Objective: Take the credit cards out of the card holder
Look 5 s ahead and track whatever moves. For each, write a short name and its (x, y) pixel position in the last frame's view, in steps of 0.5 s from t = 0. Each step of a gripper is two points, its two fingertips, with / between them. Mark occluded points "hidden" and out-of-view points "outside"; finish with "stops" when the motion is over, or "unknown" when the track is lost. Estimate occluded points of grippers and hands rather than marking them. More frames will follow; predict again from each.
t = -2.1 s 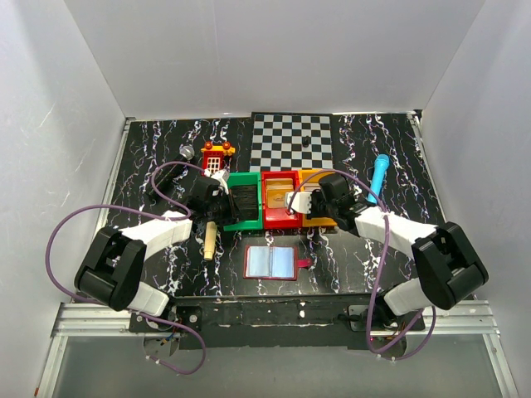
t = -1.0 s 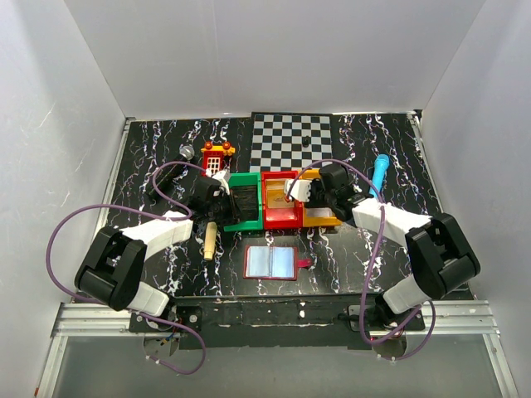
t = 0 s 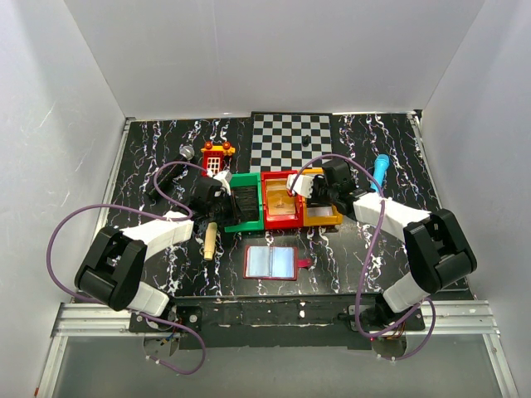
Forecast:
robot's right gripper: (317, 188)/(317, 188) (317, 190)/(317, 190) (317, 195)/(317, 195) (317, 191)/(317, 191) (317, 185)/(318, 183) (318, 181)/(321, 175) (317, 181)/(324, 168) (317, 181)/(326, 164) (317, 181)/(327, 163) (317, 180)/(328, 161) (317, 175)/(328, 157)

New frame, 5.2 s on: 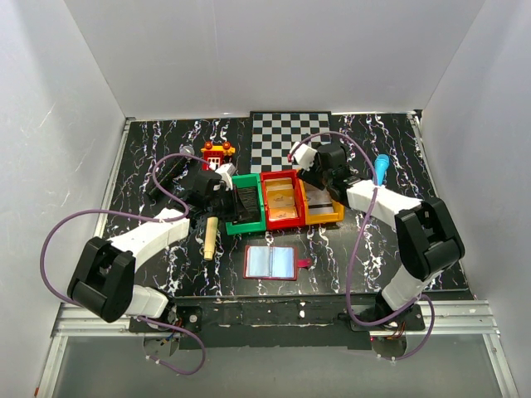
robot's left gripper: (250, 215)/(250, 215) (246, 211)/(251, 211) (227, 223)/(245, 221) (237, 242)/(248, 241) (245, 253)/(257, 252) (246, 255)/(259, 254) (250, 261)/(262, 261) (251, 267)/(262, 266) (251, 264)/(263, 264) (257, 266)/(268, 266) (269, 268)/(280, 270)
robot's right gripper: (317, 173)/(330, 155) (320, 161)/(345, 146) (292, 223)/(318, 205) (311, 250)/(327, 246) (299, 260)/(313, 257) (304, 263)/(309, 263) (302, 261)/(302, 261) (307, 269)/(307, 269) stops

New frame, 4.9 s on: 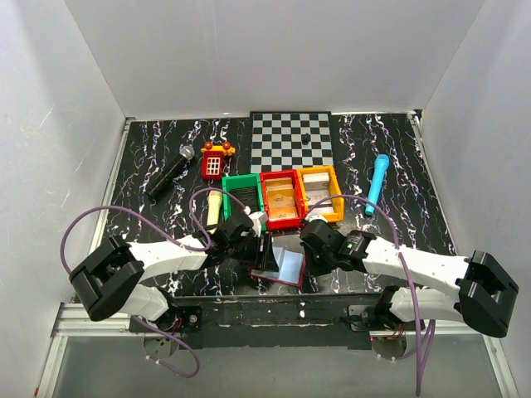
red card holder: (278, 265) (278, 266) (279, 266) (280, 266) (279, 266) (279, 266) (280, 266) (283, 266) (287, 266) stops
robot's left gripper: (268, 268)/(278, 270) (285, 271)/(295, 275) (279, 261)/(292, 268) (256, 264)/(274, 267) (253, 263)/(272, 266) (255, 260)/(273, 263) (261, 265)/(277, 269) (269, 265)/(285, 269) (280, 270)/(294, 276) (295, 280)/(306, 289) (305, 281)/(316, 294)

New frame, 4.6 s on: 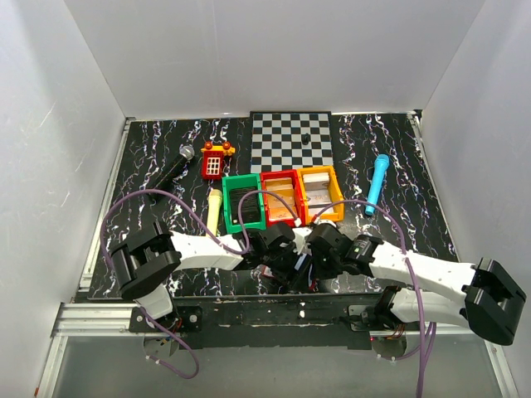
robot's left gripper: (297, 280)/(308, 290) (305, 280)/(316, 293) (272, 259)/(288, 267) (260, 264)/(279, 268) (263, 265)/(281, 270) (268, 266)/(286, 271) (279, 267)/(295, 274) (288, 271)/(302, 279) (296, 273)/(309, 283) (304, 270)/(315, 281) (304, 268)/(315, 279)
robot's right gripper: (312, 276)/(312, 276) (314, 275)/(314, 275) (313, 275)/(313, 275) (312, 275)/(312, 275) (312, 275)/(312, 275) (312, 276)/(312, 276) (312, 276)/(312, 276) (313, 276)/(317, 275) (317, 272)/(330, 272) (320, 267)/(332, 268) (310, 268)/(321, 269)

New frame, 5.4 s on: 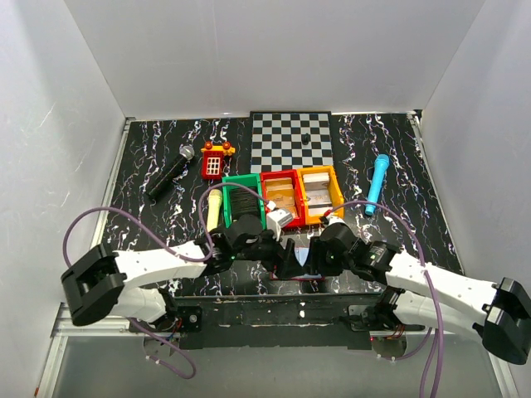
robot's left gripper: (292, 260)/(304, 272) (270, 259)/(284, 263) (267, 267)/(278, 268) (263, 269)/(274, 269) (261, 271)/(272, 271) (260, 269)/(272, 269) (271, 260)/(282, 261) (278, 259)/(289, 259) (277, 261)/(293, 259) (277, 262)/(293, 260) (283, 261)/(299, 260)
robot's right gripper: (302, 269)/(314, 269) (303, 263)/(317, 260) (296, 276)/(311, 263) (291, 276)/(304, 262) (289, 277)/(303, 263) (316, 256)/(335, 250) (327, 265)/(343, 263) (328, 264)/(334, 264) (331, 266)/(331, 266) stops

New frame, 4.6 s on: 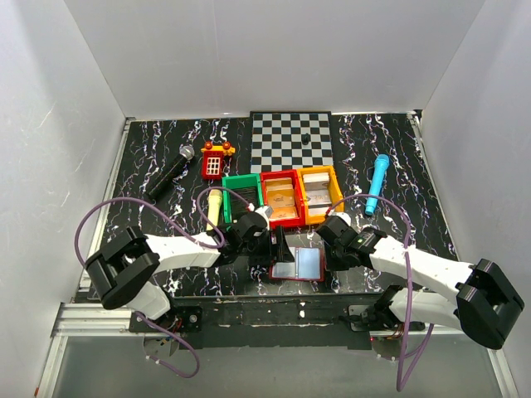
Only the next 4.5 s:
robot's left gripper: (278, 262)/(294, 260) (286, 261)/(301, 260) (293, 261)/(307, 261) (279, 254)/(293, 254) (274, 250)/(281, 251) (279, 255)/(284, 255) (267, 266)/(269, 266) (273, 253)/(278, 254) (281, 256)/(284, 256) (276, 260)/(279, 260)
robot's right gripper: (329, 267)/(329, 267) (329, 267)/(329, 267) (330, 268)/(330, 268) (327, 266)/(337, 266) (298, 256)/(305, 255) (292, 263)/(300, 263) (286, 261)/(294, 261) (290, 250)/(297, 250) (290, 252)/(304, 256) (287, 255)/(299, 258)

